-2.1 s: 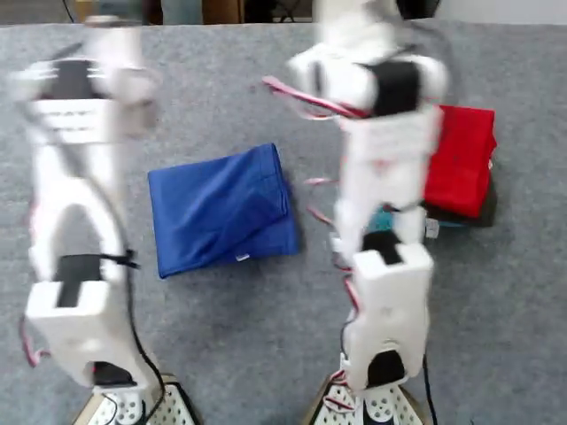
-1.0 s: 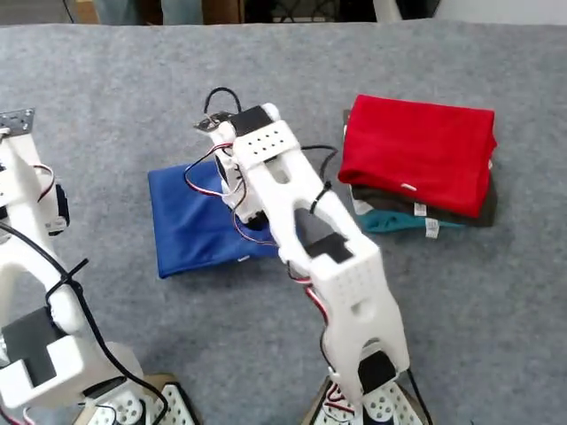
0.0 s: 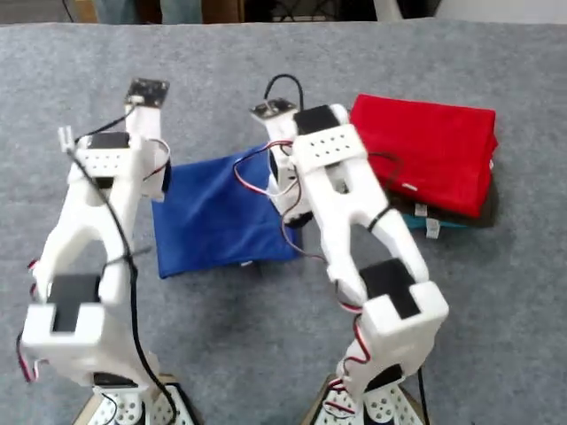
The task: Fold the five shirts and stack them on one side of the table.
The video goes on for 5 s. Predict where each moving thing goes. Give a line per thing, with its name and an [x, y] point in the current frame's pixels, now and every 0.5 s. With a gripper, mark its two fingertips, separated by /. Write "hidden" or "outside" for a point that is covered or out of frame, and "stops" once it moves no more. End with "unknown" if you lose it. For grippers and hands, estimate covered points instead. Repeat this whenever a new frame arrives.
left gripper: [157, 197]/[144, 197] [160, 203]/[148, 202] [163, 209]/[151, 208] [167, 214]/[155, 213] [161, 205]/[149, 205] [155, 197]/[144, 196] [157, 191]/[146, 191] [159, 191]/[149, 191] [140, 181]/[129, 181] [120, 172]/[107, 173] [116, 177]/[103, 178]
right gripper: [295, 222]/[305, 219] [291, 201]/[301, 197] [287, 179]/[298, 176] [283, 158]/[294, 154] [288, 150]/[300, 147] [294, 142]/[305, 139] [292, 191]/[303, 187] [293, 229]/[303, 226] [289, 230]/[305, 228] [277, 228]/[298, 230] [262, 229]/[282, 235]

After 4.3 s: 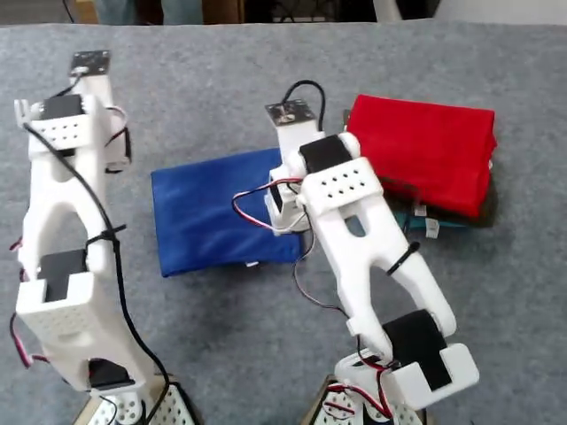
folded blue shirt: [228, 212] [227, 212] [227, 212] [227, 212] [227, 210] [228, 209] [228, 209] [230, 205] [256, 170] [305, 124] [402, 106]
left gripper: [121, 170]/[109, 171] [118, 175]/[105, 176] [114, 180]/[101, 182] [111, 183]/[97, 186] [115, 183]/[101, 185] [163, 170]/[131, 177] [184, 184]/[147, 197] [175, 181]/[166, 182] [197, 145]/[188, 146] [244, 104]/[235, 104] [334, 97]/[325, 97]
right gripper: [283, 228]/[304, 228] [268, 229]/[288, 233] [252, 229]/[272, 238] [241, 231]/[260, 242] [256, 231]/[267, 236] [261, 231]/[269, 234] [261, 231]/[269, 234] [261, 231]/[269, 234] [301, 195]/[310, 197] [361, 158]/[370, 161] [448, 149]/[457, 152]

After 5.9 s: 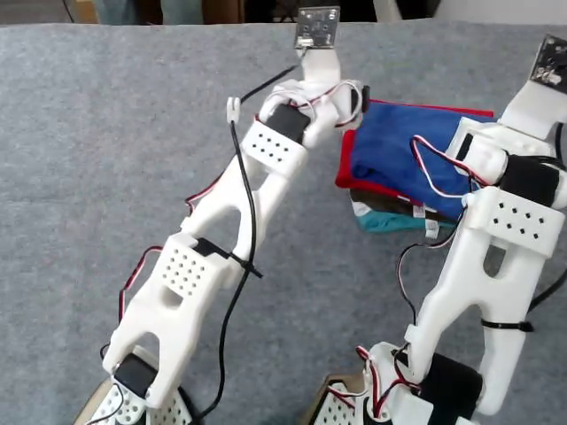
left gripper: [361, 122]/[344, 127] [258, 95]/[241, 97] [148, 95]/[130, 97] [90, 134]/[73, 138] [110, 224]/[96, 226] [152, 277]/[141, 276] [154, 294]/[143, 293] [156, 299]/[145, 298] stops
right gripper: [468, 175]/[477, 179] [459, 166]/[476, 173] [450, 169]/[464, 174] [430, 170]/[444, 174] [388, 213]/[403, 215] [367, 259]/[383, 259] [364, 280]/[378, 279] [364, 290]/[377, 289] stops

